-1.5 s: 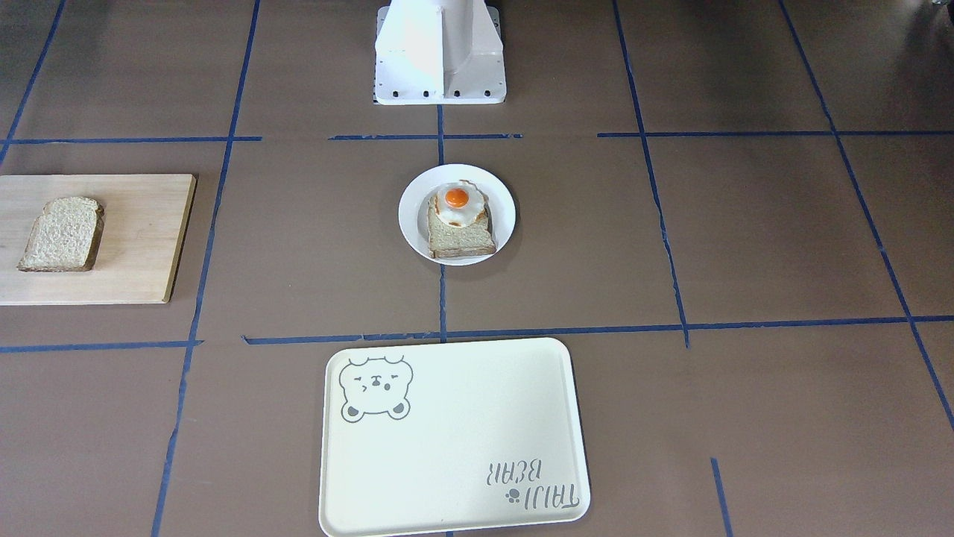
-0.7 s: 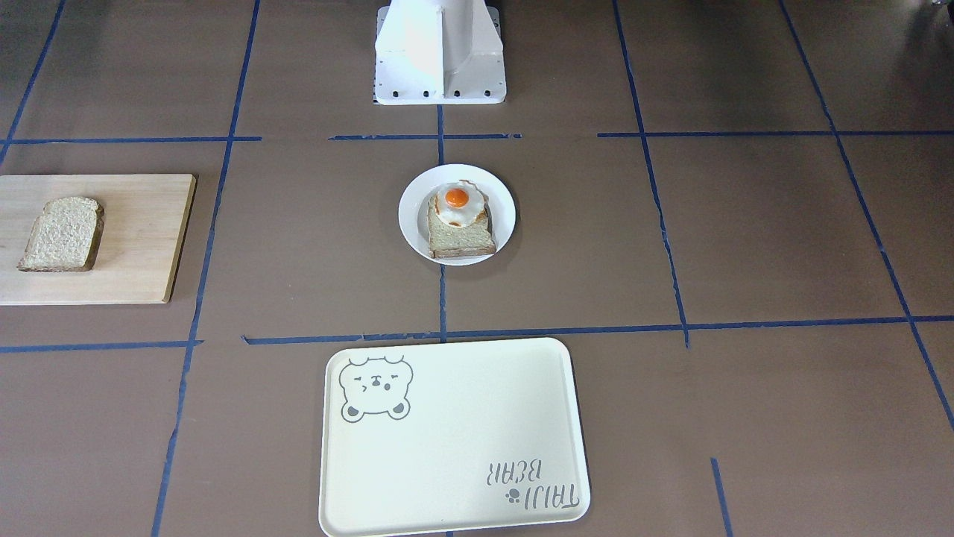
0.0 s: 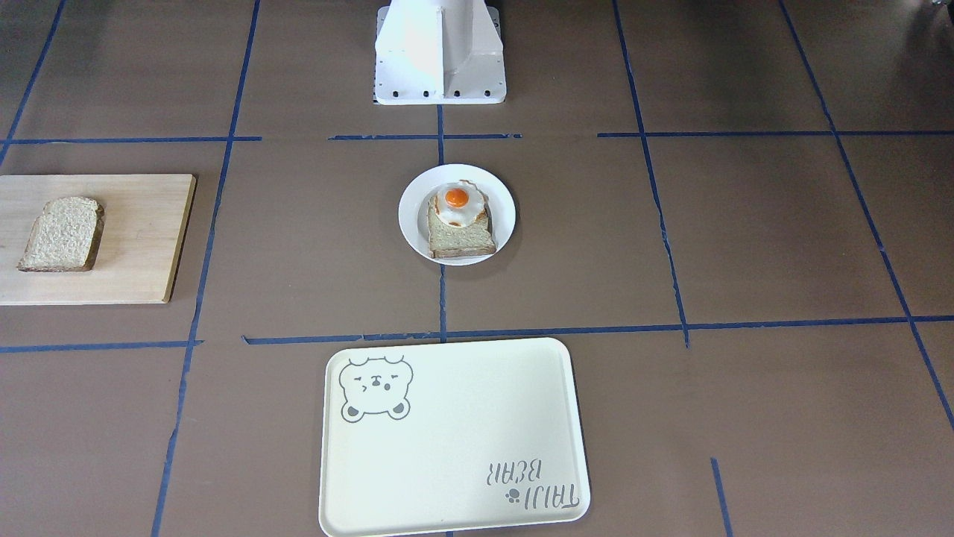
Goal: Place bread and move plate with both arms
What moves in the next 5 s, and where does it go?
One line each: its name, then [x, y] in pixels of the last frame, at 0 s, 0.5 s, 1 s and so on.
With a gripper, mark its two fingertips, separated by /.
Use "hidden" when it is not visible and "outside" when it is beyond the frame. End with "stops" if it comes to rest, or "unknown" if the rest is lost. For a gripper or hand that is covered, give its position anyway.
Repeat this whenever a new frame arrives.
robot's right gripper: outside outside outside outside outside [44, 220]/outside [60, 231]/[12, 233] [59, 231]/[13, 233] [56, 232]/[13, 232] [50, 234]/[28, 234] [45, 233]/[39, 233]

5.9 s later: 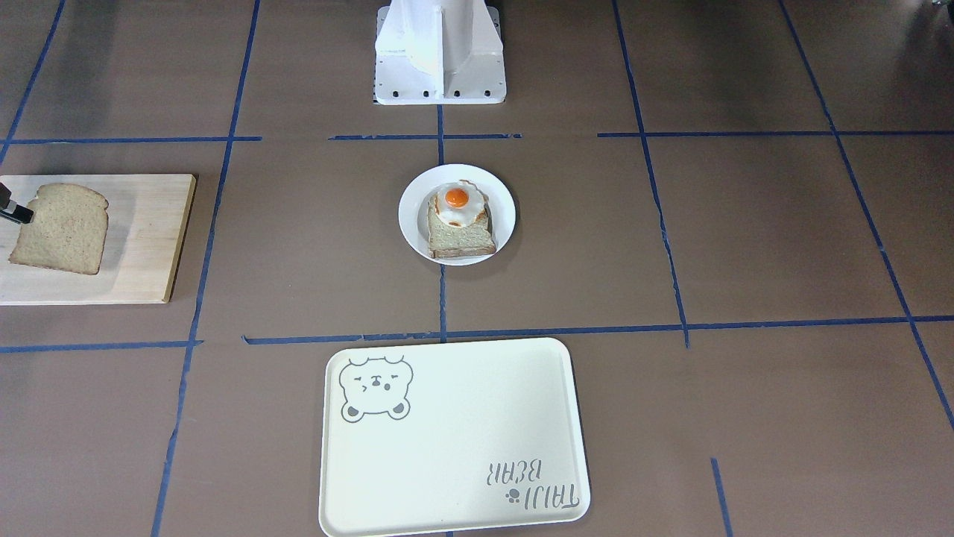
plain bread slice: [63, 228] [161, 224] [260, 219] [358, 215] [415, 207] [453, 202] stops
robot's left gripper: outside outside outside outside outside outside outside outside outside outside/[909, 183] [828, 215]/[784, 207]
robot's right gripper: [32, 219]/[30, 219] [55, 236]/[54, 236] [166, 234]/[165, 235] [327, 200]/[325, 200] [402, 184]/[401, 184] [428, 188]/[427, 188] [428, 192]/[427, 192] [432, 191]/[417, 201] [426, 196]/[385, 219] [368, 216]/[316, 230] [295, 205]/[233, 220]

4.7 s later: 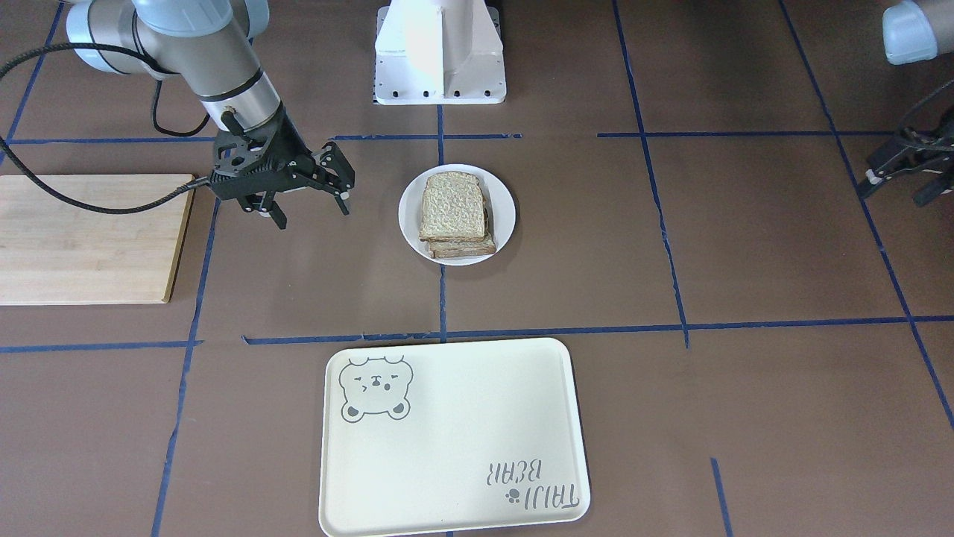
plain bread slice: [453, 207] [453, 207] [453, 207] [453, 207] [453, 207] [453, 207] [453, 207] [453, 207] [450, 208] [444, 210] [438, 223]
bread slice with fried egg: [461, 222] [461, 222] [461, 222] [461, 222] [461, 222] [461, 222] [461, 222] [461, 222] [458, 224] [452, 226] [449, 239]
robot's left gripper: [913, 202]/[861, 195] [785, 225]/[744, 218] [673, 232]/[639, 226] [572, 212]/[546, 207] [525, 213]/[504, 210] [523, 219]/[503, 216] [516, 216]/[496, 214] [506, 213]/[489, 211] [499, 213]/[483, 211] [490, 211]/[483, 210] [482, 206]/[480, 205]
robot's right gripper: [341, 210]/[284, 224] [261, 206]/[198, 221] [167, 209]/[100, 225] [115, 201]/[48, 218] [105, 200]/[38, 217] [103, 200]/[36, 217] [102, 201]/[34, 218] [99, 201]/[31, 218] stops

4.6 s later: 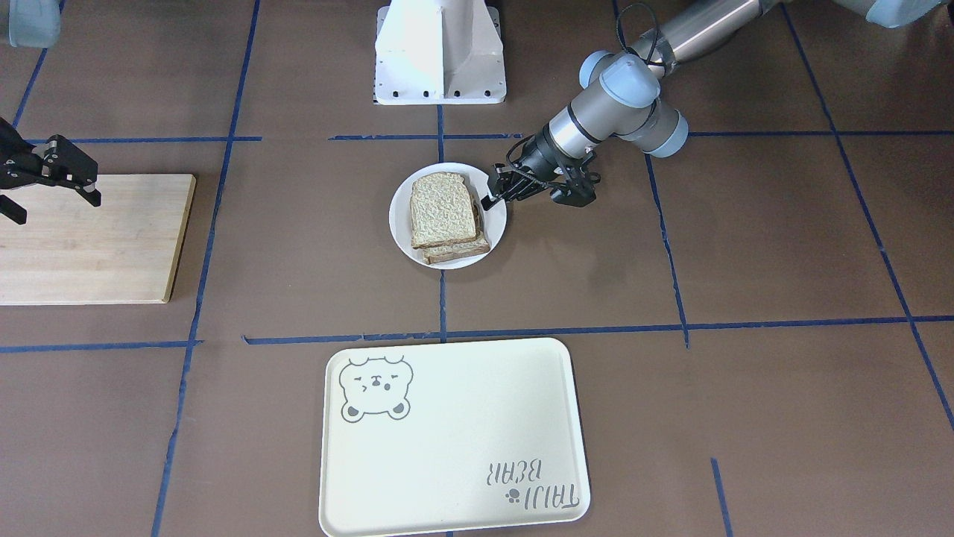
plain bread slice: [443, 210] [437, 225] [433, 244] [445, 320] [453, 376] [460, 431] [463, 444] stops
round white plate: [447, 216] [442, 227] [437, 242] [447, 318] [455, 370] [463, 422] [466, 436] stops
bread slice with fried egg: [452, 227] [449, 241] [447, 258] [460, 333] [468, 385] [476, 436] [479, 449] stops
robot's left gripper: [488, 210]/[483, 209] [480, 205]/[479, 205] [472, 218]/[471, 218] [476, 280]/[476, 281] [491, 365]/[490, 366] [487, 394]/[486, 395] [506, 386]/[495, 401] [599, 344]/[568, 372] [738, 314]/[694, 333] [885, 296]/[832, 306] outside/[941, 265]
robot's right gripper: [97, 201]/[29, 218] [92, 201]/[23, 217] [76, 208]/[6, 222] [52, 207]/outside outside outside outside outside outside outside outside

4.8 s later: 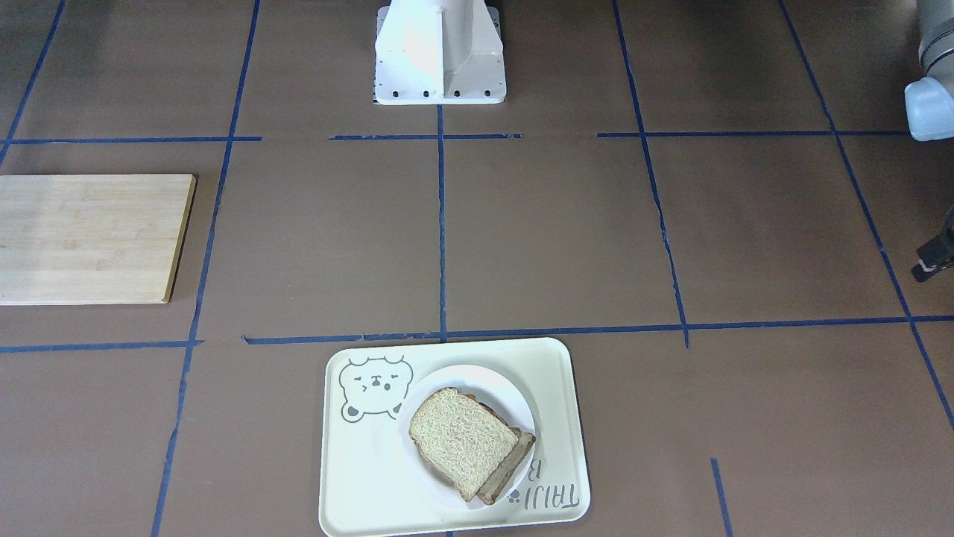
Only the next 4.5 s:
robot's left gripper: outside/[914, 279] outside outside outside outside stops

